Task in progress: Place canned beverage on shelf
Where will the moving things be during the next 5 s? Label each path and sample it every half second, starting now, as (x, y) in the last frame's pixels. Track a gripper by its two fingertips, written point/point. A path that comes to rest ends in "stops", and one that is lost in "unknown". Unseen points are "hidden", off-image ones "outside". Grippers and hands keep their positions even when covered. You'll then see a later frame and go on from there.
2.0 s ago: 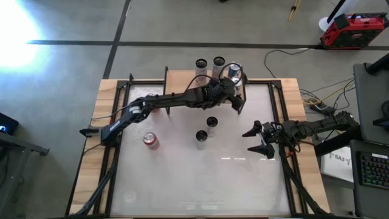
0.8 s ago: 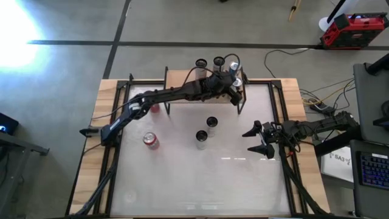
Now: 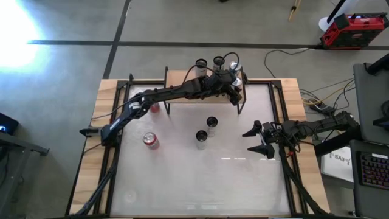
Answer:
robot's left gripper: (234, 81)/(240, 88) (232, 82)/(239, 88) (229, 79)/(237, 84) (227, 80)/(235, 84) (225, 80)/(235, 85) (226, 84)/(238, 93) (227, 83)/(238, 94) stops

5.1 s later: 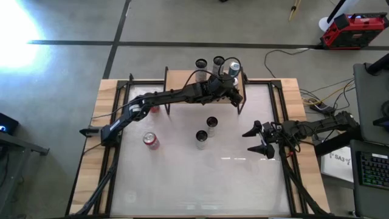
robot's left gripper: (230, 82)/(238, 88) (232, 82)/(239, 88) (232, 83)/(239, 90) (232, 84)/(239, 90) (232, 84)/(240, 91) (231, 84)/(240, 92) (221, 86)/(230, 94) (220, 93)/(229, 101) (199, 99)/(209, 105) (195, 117)/(206, 123) (202, 125)/(213, 133)

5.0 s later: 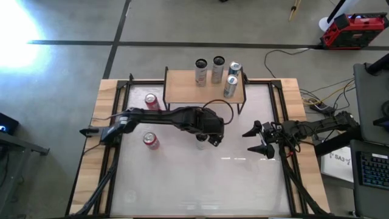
white can with black lid: hidden (211, 127) (211, 127) (211, 127) (211, 127) hidden hidden hidden hidden (184, 89) (186, 89)
robot's left gripper: (202, 125)/(213, 133) (206, 119)/(220, 128) (206, 118)/(220, 126) (206, 117)/(216, 123) (208, 119)/(216, 124) (208, 115)/(216, 121) (203, 107)/(212, 112) (195, 97)/(204, 103) (187, 88)/(195, 96) (178, 79)/(186, 85) (180, 78)/(190, 83)

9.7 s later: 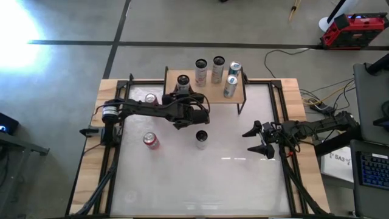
white can with black lid: (184, 89) (193, 88) (199, 88) (207, 87) (216, 86) stops
robot's left gripper: (178, 84)/(188, 84) (187, 83)/(198, 84) (194, 84)/(204, 84) (202, 83)/(213, 85) (211, 80)/(222, 82) (210, 80)/(221, 82) (208, 80)/(221, 82) (206, 81)/(221, 83) (207, 85)/(222, 87) (207, 92)/(222, 95) (200, 105)/(215, 110)

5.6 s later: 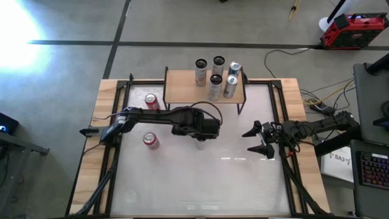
robot's left gripper: (192, 130)/(206, 132) (191, 137)/(206, 134) (196, 140)/(210, 133) (197, 143)/(210, 137) (197, 142)/(206, 138) (194, 135)/(203, 132) (191, 122)/(201, 125) (184, 108)/(193, 114) (173, 119)/(180, 125) (177, 121)/(185, 127) (179, 122)/(186, 128)

